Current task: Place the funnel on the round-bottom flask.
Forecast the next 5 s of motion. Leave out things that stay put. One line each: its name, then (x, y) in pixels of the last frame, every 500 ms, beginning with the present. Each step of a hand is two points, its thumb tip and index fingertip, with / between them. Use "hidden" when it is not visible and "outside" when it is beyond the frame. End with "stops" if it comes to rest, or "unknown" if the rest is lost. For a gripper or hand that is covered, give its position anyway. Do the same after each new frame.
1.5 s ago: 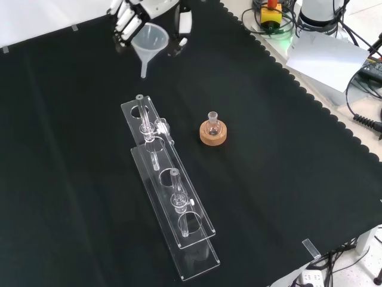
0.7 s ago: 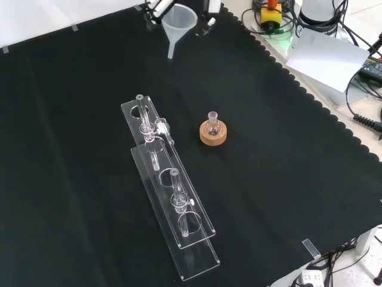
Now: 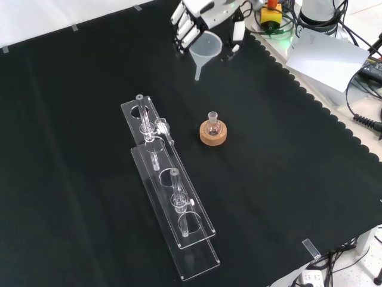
translucent plastic funnel: (205, 50) (209, 60) (213, 70) (214, 77) (212, 79) (214, 83) (217, 87) (217, 87) (221, 94) (219, 91) (217, 88)
white five-fingered robot hand: (226, 59)/(182, 53) (229, 68)/(187, 64) (232, 77)/(192, 76) (233, 83)/(194, 83) (231, 85)/(192, 85) (233, 88)/(193, 89) (236, 93)/(196, 93) (236, 93)/(197, 94) (241, 100)/(200, 102) (239, 97)/(198, 99) (237, 94)/(196, 95)

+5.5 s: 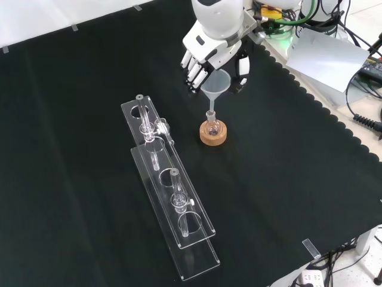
translucent plastic funnel: (215, 85) (214, 83) (213, 87) (211, 84) (210, 85) (210, 85) (210, 88) (210, 89) (210, 89) (212, 92) (213, 95)
white five-fingered robot hand: (235, 91)/(195, 92) (233, 90)/(193, 90) (233, 94)/(192, 94) (230, 91)/(190, 92) (230, 91)/(190, 92) (229, 91)/(189, 93) (230, 94)/(189, 97) (230, 95)/(189, 97) (230, 95)/(189, 97) (232, 98)/(191, 101) (233, 100)/(192, 104)

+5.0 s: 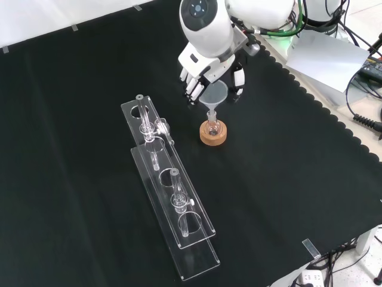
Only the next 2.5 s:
translucent plastic funnel: (213, 95) (213, 97) (215, 99) (210, 104) stops
white five-fingered robot hand: (233, 100)/(192, 104) (233, 102)/(193, 106) (236, 105)/(192, 108) (239, 103)/(188, 107) (237, 96)/(186, 98) (231, 78)/(181, 76)

